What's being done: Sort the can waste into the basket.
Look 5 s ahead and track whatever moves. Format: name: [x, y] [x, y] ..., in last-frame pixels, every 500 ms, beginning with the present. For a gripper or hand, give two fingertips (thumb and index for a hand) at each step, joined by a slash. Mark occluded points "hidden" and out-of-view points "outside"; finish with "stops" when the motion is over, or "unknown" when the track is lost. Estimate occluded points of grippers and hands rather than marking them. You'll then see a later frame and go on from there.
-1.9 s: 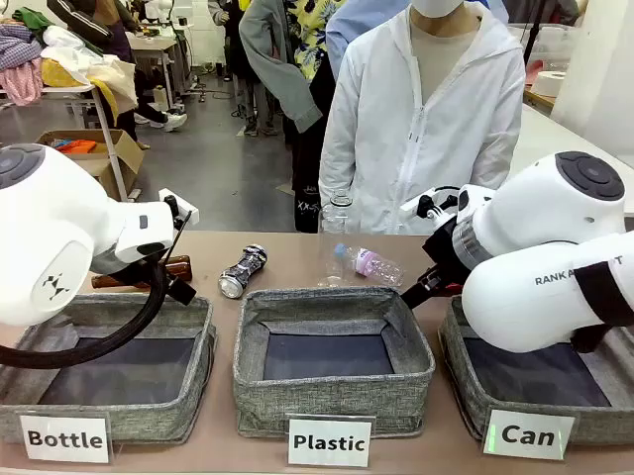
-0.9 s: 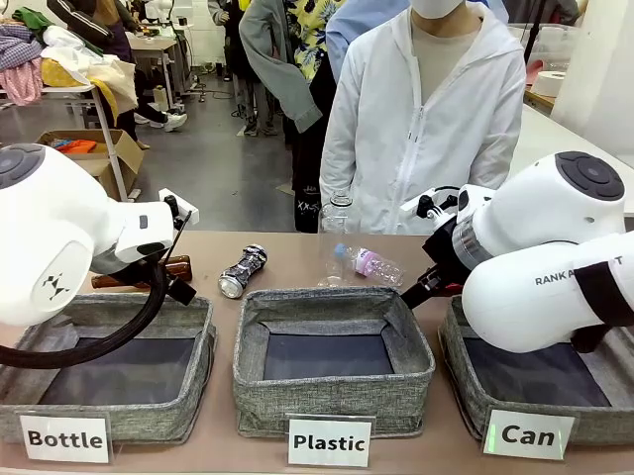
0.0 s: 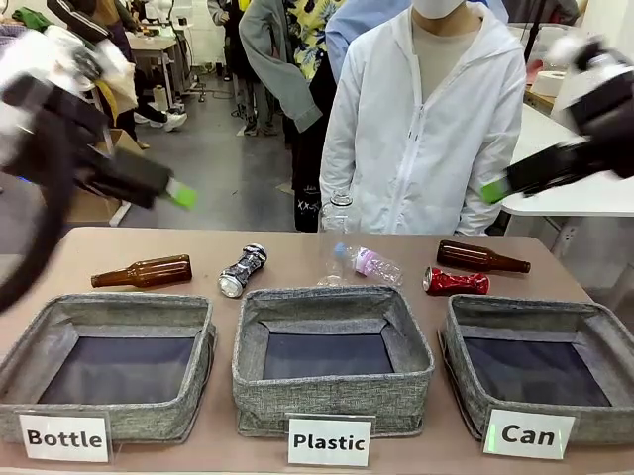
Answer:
brown glass bottle: [146, 274] [146, 274] [146, 274] [146, 274] [146, 274] [146, 275] [146, 275] [157, 268] [161, 277] [159, 297] [158, 317]
hand on the left: outside outside outside outside outside outside [171, 263]/[148, 263] [181, 254]/[160, 253] outside outside outside
robot's left gripper: [186, 197]/[152, 198] outside outside outside outside outside outside outside outside outside outside
robot's right gripper: [526, 192]/[492, 191] [618, 240]/outside [630, 268]/outside [624, 272]/outside [514, 257]/[497, 234] [503, 248]/[470, 251] [530, 239]/[496, 240] [507, 235]/[473, 237] [469, 246]/[448, 257] [460, 263]/[463, 282] [455, 264]/[456, 283]

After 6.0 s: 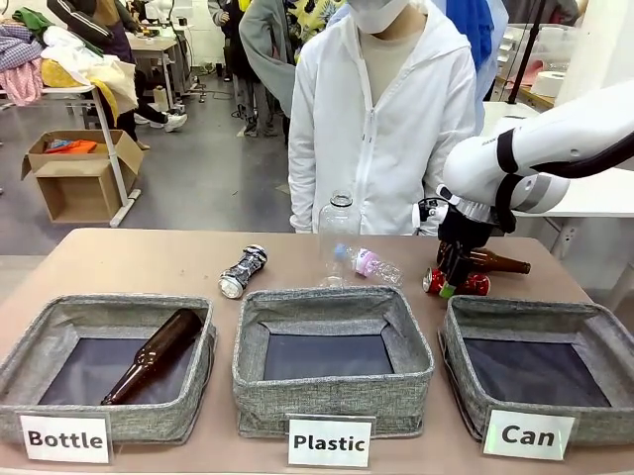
brown glass bottle: [480, 258] [480, 258] [480, 258] [480, 258] [480, 258] [480, 258] [477, 258] [387, 242] [297, 226] [198, 239] [127, 326]
crushed red can: [457, 282] [457, 283] [457, 287] [460, 277] [509, 234] [578, 291] [574, 307] [556, 334] [539, 361] [525, 383] [525, 383]
hand on the left: outside outside outside outside outside outside outside outside outside [224, 225]/[191, 224] [162, 294]/[128, 295]
hand on the right: outside outside outside outside outside [440, 209]/[438, 222] [474, 246]/[470, 266] [445, 235]/[441, 251] [416, 224]/[413, 237] [394, 215]/[392, 225] [399, 213]/[400, 224]
robot's right gripper: [442, 275]/[442, 295] [443, 289]/[443, 298] [445, 295]/[445, 297] [448, 279]/[448, 284] [499, 242]/[499, 248] [579, 304]/[589, 314] [561, 297]/[603, 330] [550, 293]/[585, 322] [535, 276]/[573, 296] [563, 230]/[609, 206] [559, 233]/[606, 211]

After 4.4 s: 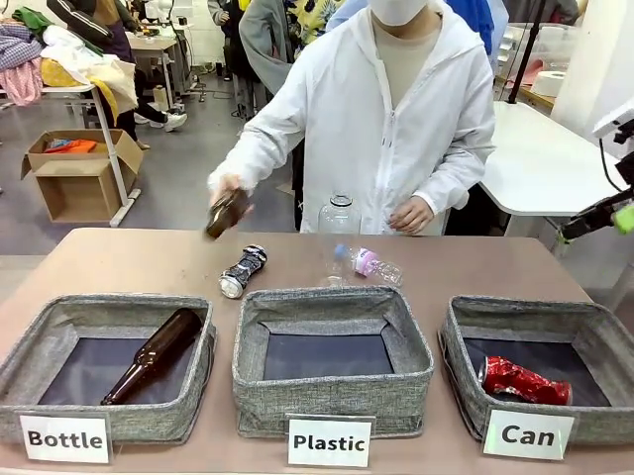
brown glass bottle: [155, 356] [155, 357] [164, 357] [169, 357] [163, 357] stops
brown glass bottle: [226, 214] [132, 314] [122, 353] [127, 356] stops
large clear plastic bottle: [339, 240] [339, 240] [339, 240] [339, 240] [339, 240] [339, 240] [339, 240] [339, 240] [339, 240] [344, 233] [346, 285]
hand on the left: [249, 209]/[215, 205] [166, 281]/[133, 284] [169, 284]/[143, 288] [205, 218]/[197, 226] outside outside outside [324, 213]/[314, 219] [343, 234]/[317, 260] [352, 239]/[321, 260] [342, 282]/[319, 300]
hand on the right: [392, 215]/[390, 225] [398, 214]/[398, 224] [400, 217]/[403, 228] [401, 232]/[407, 238] outside outside outside outside outside outside outside
robot's left gripper: outside outside outside outside outside outside outside [149, 230]/[127, 252] [228, 229]/[185, 237] [79, 195]/[58, 230] outside
robot's right gripper: [563, 238]/[613, 223] [559, 232]/[605, 208] [560, 234]/[608, 213] stops

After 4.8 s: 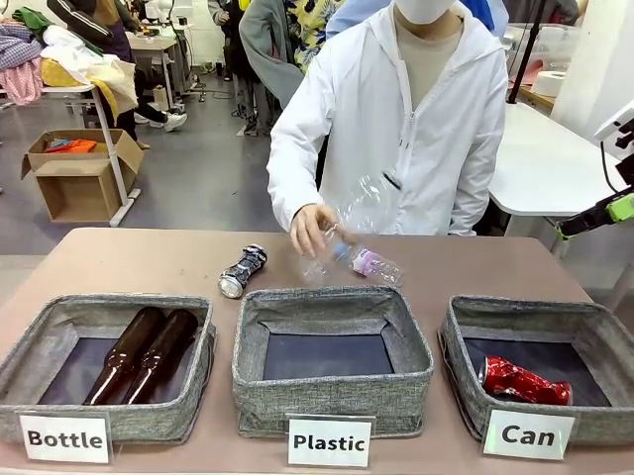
large clear plastic bottle: [348, 228] [330, 324] [325, 348] [335, 345] stops
small plastic bottle with pink label: [369, 264] [369, 264] [369, 264] [369, 264] [369, 264] [369, 264] [367, 258] [362, 248] [333, 281] [299, 326] [278, 352]
hand on the left: [352, 239]/[324, 250] [329, 321]/[305, 331] [334, 287]/[318, 293] [359, 187]/[355, 195] [357, 189]/[353, 198] [355, 190]/[351, 199] [358, 211]/[350, 224] [360, 228]/[346, 249] [359, 224]/[346, 242] [358, 214]/[348, 227] [357, 208]/[349, 218]
robot's left gripper: outside [62, 220]/[42, 253] [138, 241]/[107, 259] [34, 235]/[13, 269] [155, 238]/[119, 256] [236, 234]/[194, 229] [263, 246]/[224, 236] [262, 249]/[223, 242] [234, 234]/[197, 237] [108, 274]/[84, 283] [115, 274]/[97, 282]

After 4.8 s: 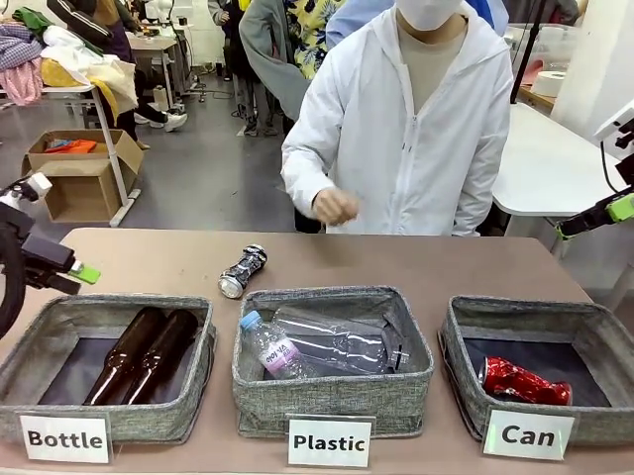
crushed black can: [243, 271] [243, 271] [243, 271] [243, 271] [243, 271] [244, 270] [246, 268] [226, 264] [195, 257] [197, 253] [247, 246]
robot's left gripper: [94, 281]/[77, 290] [178, 247]/[149, 251] [238, 253]/[199, 246] [264, 260]/[225, 251] [267, 275]/[229, 266] [263, 280]/[245, 275] [262, 274]/[246, 271] [242, 263]/[226, 260] [207, 266]/[191, 259] [202, 260]/[193, 252] [221, 264]/[210, 256]

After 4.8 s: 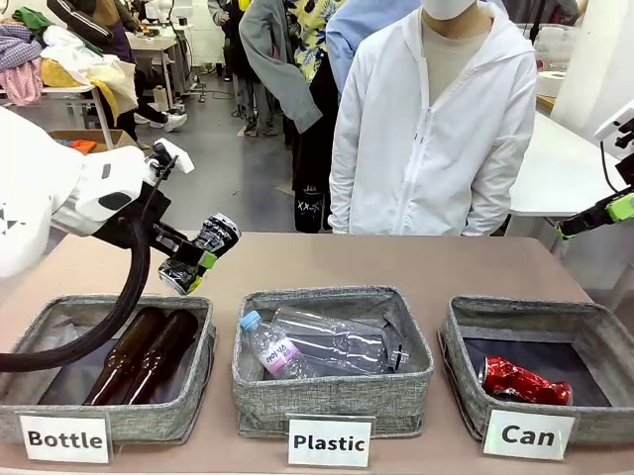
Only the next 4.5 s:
crushed red can: [525, 383] [525, 383] [525, 383] [525, 383] [527, 385] [531, 389] [534, 392] stops
crushed black can: [199, 254] [318, 232] [462, 246] [518, 266] [514, 287] [518, 318] [522, 348] [524, 361] stops
robot's left gripper: [212, 262]/[201, 254] [296, 243]/[288, 232] [485, 260]/[477, 241] [529, 288]/[519, 271] [524, 304]/[516, 289] [532, 315]/[518, 287] [528, 308]/[512, 271] [413, 269]/[397, 241] [225, 239]/[209, 241] [129, 223]/[142, 250]
robot's right gripper: [562, 234]/[609, 213] [631, 221]/outside outside outside outside outside outside outside [506, 237]/[511, 207] [517, 225]/[524, 177]

